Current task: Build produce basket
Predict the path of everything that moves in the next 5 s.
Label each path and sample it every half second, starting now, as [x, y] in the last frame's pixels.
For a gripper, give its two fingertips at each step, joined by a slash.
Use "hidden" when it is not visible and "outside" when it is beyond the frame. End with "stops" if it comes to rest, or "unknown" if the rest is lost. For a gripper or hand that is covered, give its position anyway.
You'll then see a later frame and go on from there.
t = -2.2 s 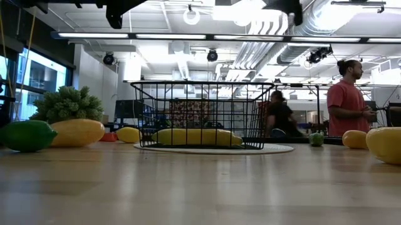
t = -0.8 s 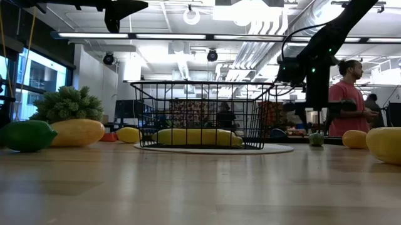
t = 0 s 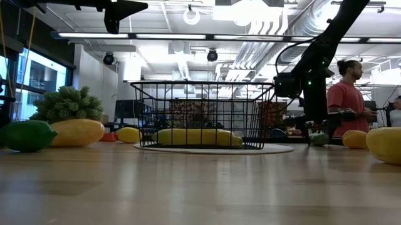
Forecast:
green cucumber: [319, 139] [315, 136] [288, 78] [268, 41] [252, 11] [250, 11] [233, 8] [222, 56] [211, 103] [210, 116] [208, 120]
robot's left gripper: [148, 5]/outside [148, 5]/outside [148, 5]/outside outside outside outside outside stops
robot's right gripper: [310, 145]/[328, 144] [314, 145]/[322, 144] [280, 79]/[287, 81] [259, 18]/[262, 26] outside/[234, 7] outside/[233, 6] [218, 6]/[220, 13] [207, 84]/[208, 85] [208, 118]/[209, 117] [208, 122]/[210, 121] [207, 125]/[209, 124]

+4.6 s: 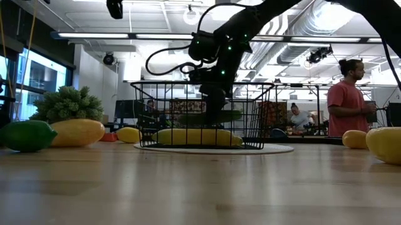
green cucumber: [210, 117] [208, 121] [210, 133] [211, 137] stops
robot's right gripper: [208, 123]/[210, 122] [205, 125]/[208, 123] [209, 111]/[212, 109] [244, 74]/[245, 79] [246, 20]/[248, 34] [246, 21]/[248, 34] [252, 30]/[256, 43] [332, 88]/[354, 86] [336, 109]/[360, 107] [336, 125]/[361, 123] [339, 135]/[364, 136]

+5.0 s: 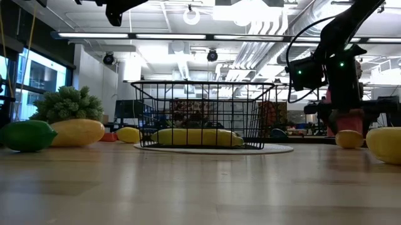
small orange fruit: [349, 139] [344, 134] [339, 129] [333, 124] [296, 73] [259, 23] [238, 2] [234, 41] [235, 106] [238, 124] [239, 126]
robot's right gripper: [339, 135]/[364, 136] [337, 144]/[362, 147] [339, 144]/[360, 145] [323, 127]/[338, 127] [256, 52]/[260, 61] [237, 0]/[237, 11] outside/[236, 10] [232, 52]/[232, 57] [238, 108]/[241, 108] [243, 126]/[244, 126] [244, 126]/[244, 126]

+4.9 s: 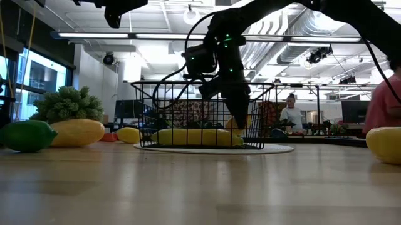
small orange fruit: [238, 124] [242, 134] stops
robot's left gripper: [147, 1]/outside [147, 1]/outside [147, 1]/outside [147, 5]/outside [147, 5]/outside [147, 5]/outside [147, 5]/outside [140, 1]/outside [73, 53]/[62, 38] [57, 84]/[42, 73] [58, 91]/[40, 82]
robot's right gripper: [244, 127]/[243, 126] [244, 126]/[244, 126] [239, 98]/[239, 101] [233, 33]/[236, 47] outside/[244, 12] outside/[243, 12] outside/[236, 14] outside/[234, 14] outside/[235, 16] [236, 1]/[235, 19] [236, 4]/[236, 22]

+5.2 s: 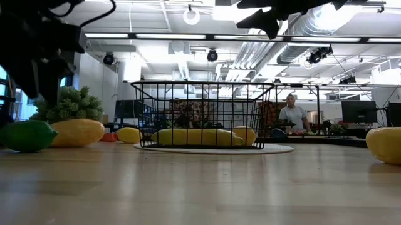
green lime: [28, 136] [28, 136] [34, 136] [32, 136] [31, 136] [31, 136] [31, 136] [30, 134] [47, 102] [92, 28] [123, 7]
robot's left gripper: [54, 106]/[35, 99] [51, 113]/[32, 106] [48, 125]/[27, 125] [40, 137]/[18, 139] [44, 139]/[22, 140] [40, 145]/[16, 149] [42, 147]/[19, 151] [39, 147]/[22, 150] [46, 135]/[32, 135] [104, 51]/[96, 42] outside

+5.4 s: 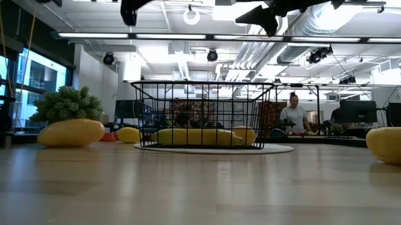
green lime: [144, 0] [147, 0] [147, 0] [157, 41] [168, 81] [174, 106] [175, 108] [175, 109] [174, 109] [172, 114] [170, 129]
robot's left gripper: outside outside outside [191, 27]/[193, 18] [187, 91]/[190, 90] [177, 115]/[175, 117] [181, 115]/[177, 117] [179, 114]/[175, 117] [178, 114]/[174, 117] [178, 115]/[174, 118] [176, 118]/[170, 122]

